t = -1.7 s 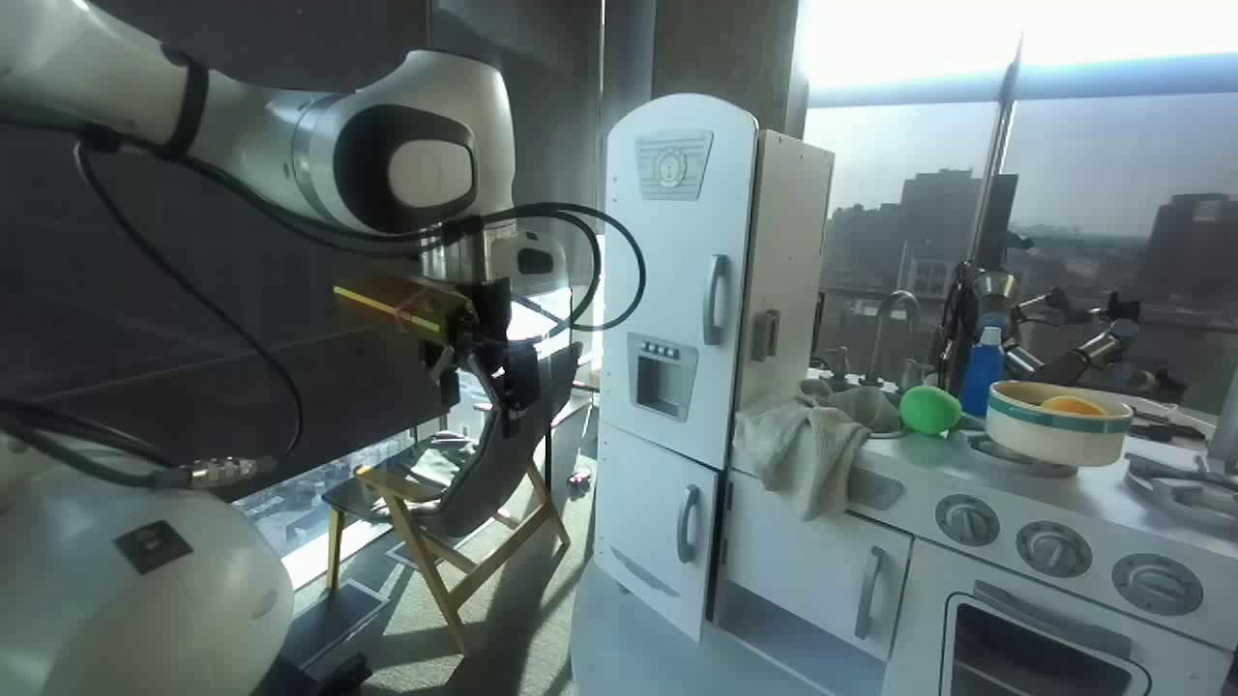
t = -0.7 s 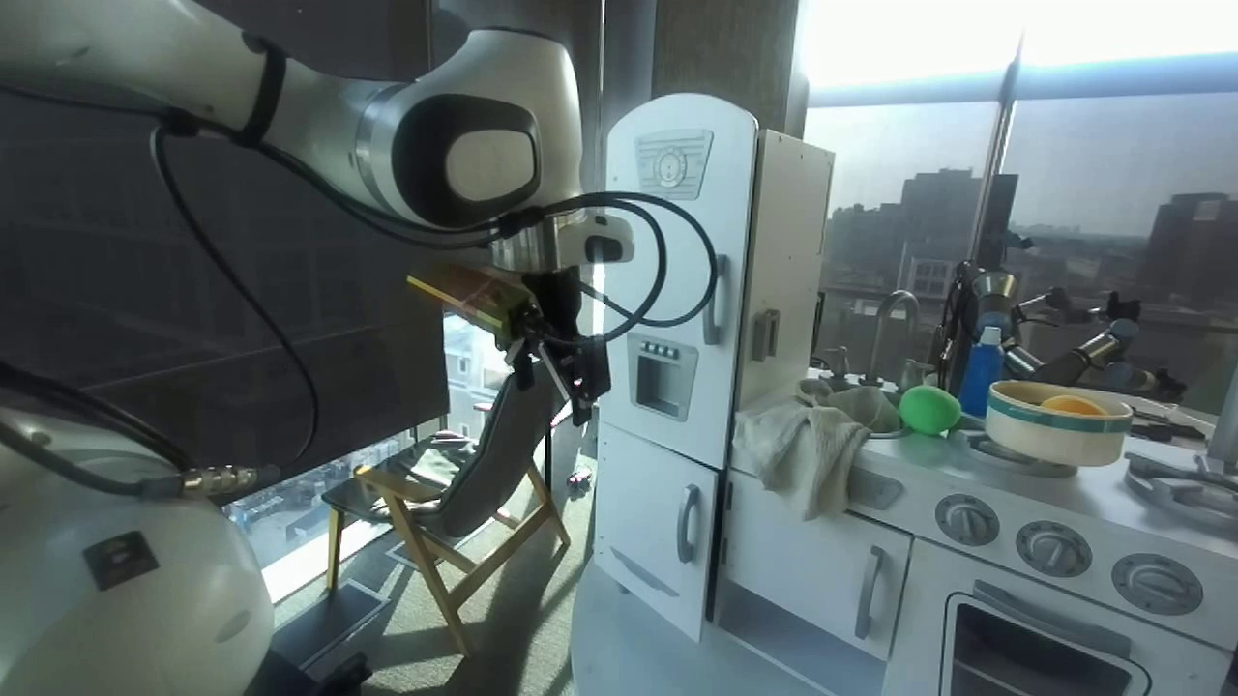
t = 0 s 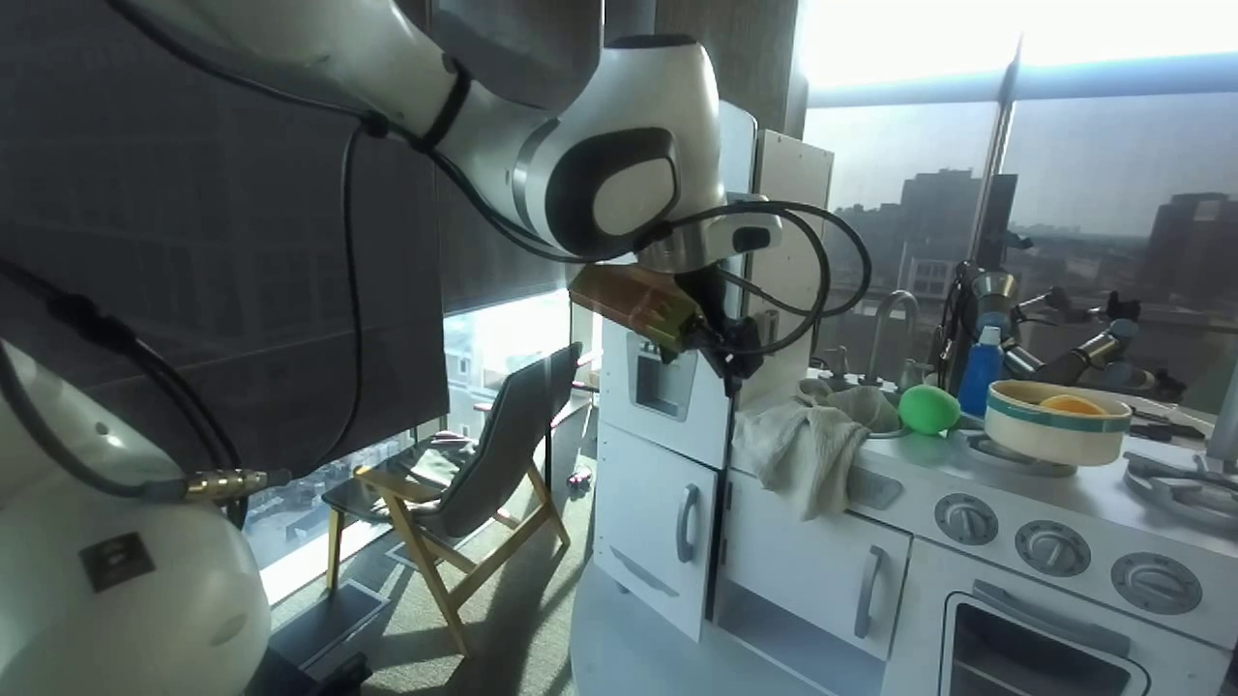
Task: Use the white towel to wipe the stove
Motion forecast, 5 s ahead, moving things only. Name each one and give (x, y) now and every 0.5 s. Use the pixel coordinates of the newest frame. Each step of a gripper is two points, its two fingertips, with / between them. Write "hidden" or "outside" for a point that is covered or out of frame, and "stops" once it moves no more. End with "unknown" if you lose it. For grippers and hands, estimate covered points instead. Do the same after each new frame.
white towel: (809, 447) (809, 447) (809, 447) (809, 447) (809, 447) (808, 447) (807, 447) (812, 443) (831, 441) (803, 501) (768, 570)
gripper: (734, 391)/(674, 363) (816, 391)/(752, 368) (817, 389)/(752, 360) (859, 428)/(793, 397) (869, 430)/(804, 403) (871, 436)/(826, 418) (850, 425)/(843, 421) (849, 408)/(843, 405) (851, 366)/(844, 364) (829, 364)/(821, 361) (800, 436)/(793, 433)

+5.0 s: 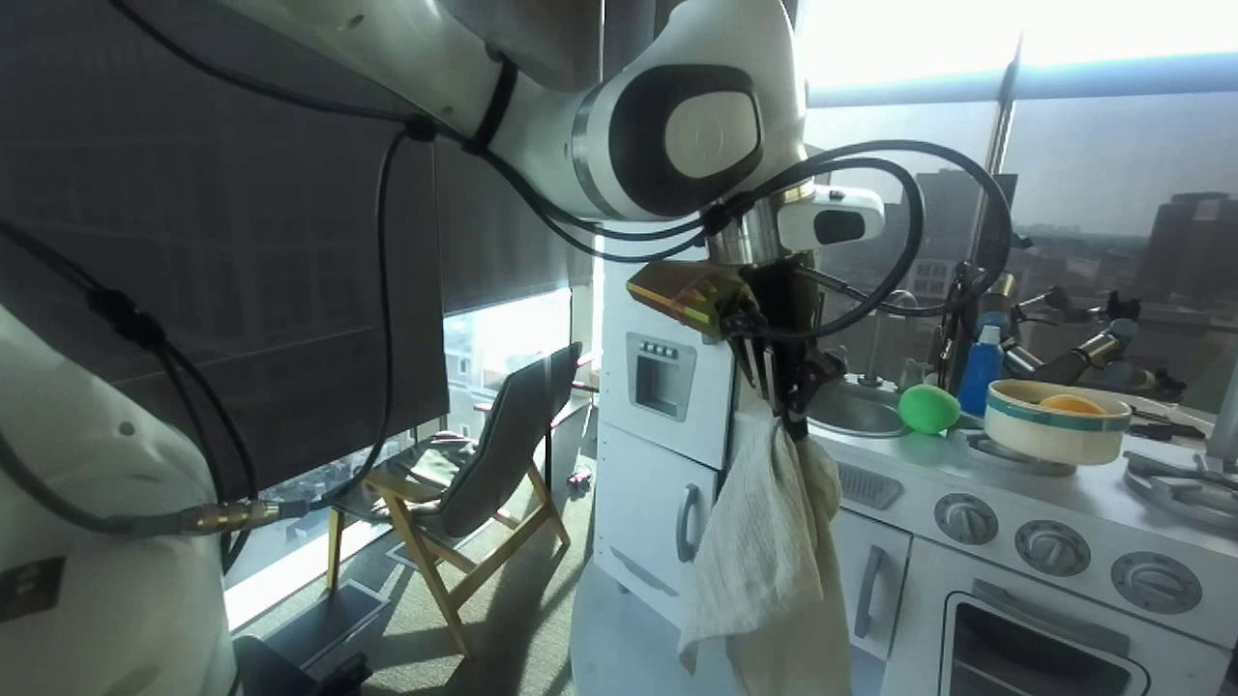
white towel: (768, 570) (816, 598) (848, 602) (874, 599) (902, 621) (929, 644) (987, 640) (972, 647) (921, 652) (911, 625) (870, 570)
gripper: (800, 436)/(793, 433) (834, 485)/(828, 480) (885, 515)/(881, 509) (910, 499)/(907, 493) (948, 552)/(948, 546) (970, 581)/(970, 574) (1041, 559)/(1042, 552) (1013, 583)/(1014, 576) (943, 591)/(944, 585) (935, 543)/(934, 536) (856, 455)/(854, 449)

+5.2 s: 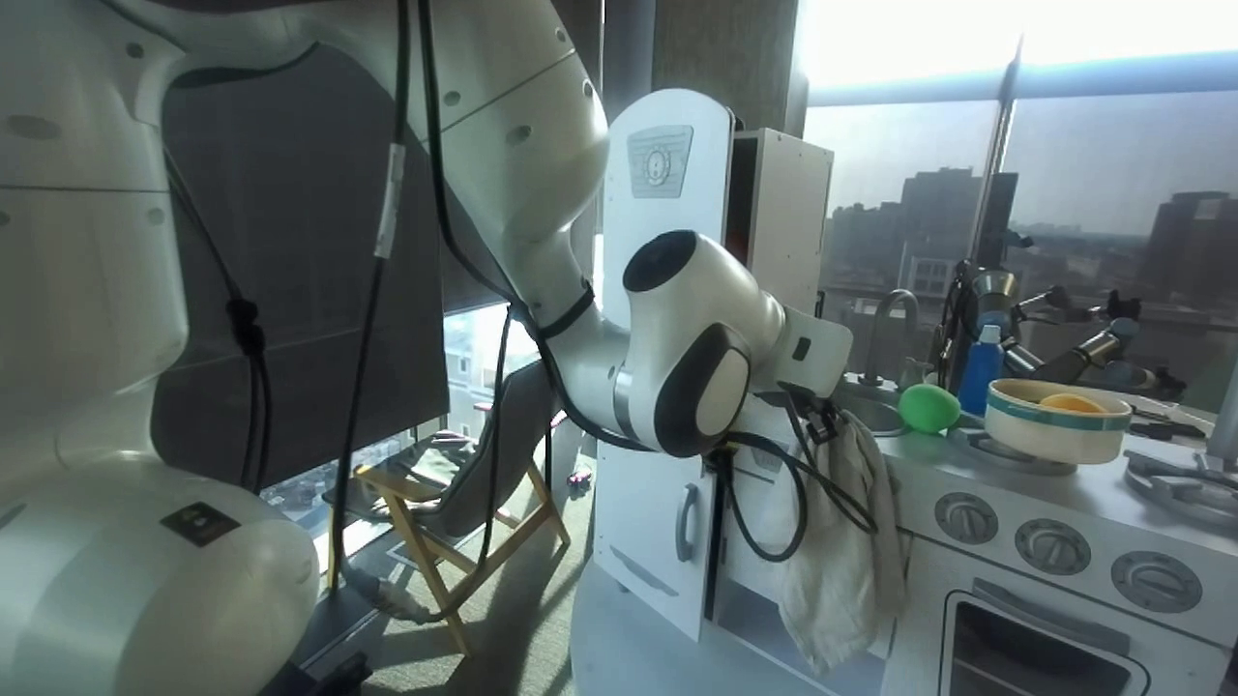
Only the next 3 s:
white towel: (841, 545) (838, 532) (834, 518) (828, 524) (861, 487) (863, 382) (865, 319)
white toy fridge door with dispenser: (663, 280) (657, 281) (650, 282) (639, 282) (625, 282) (603, 282) (590, 282)
gripper: (834, 420)/(832, 415) (846, 372)/(842, 367) (844, 415)/(841, 411) (847, 428)/(843, 424) (878, 373)/(874, 368) (887, 247)/(882, 243) (849, 232)/(846, 229)

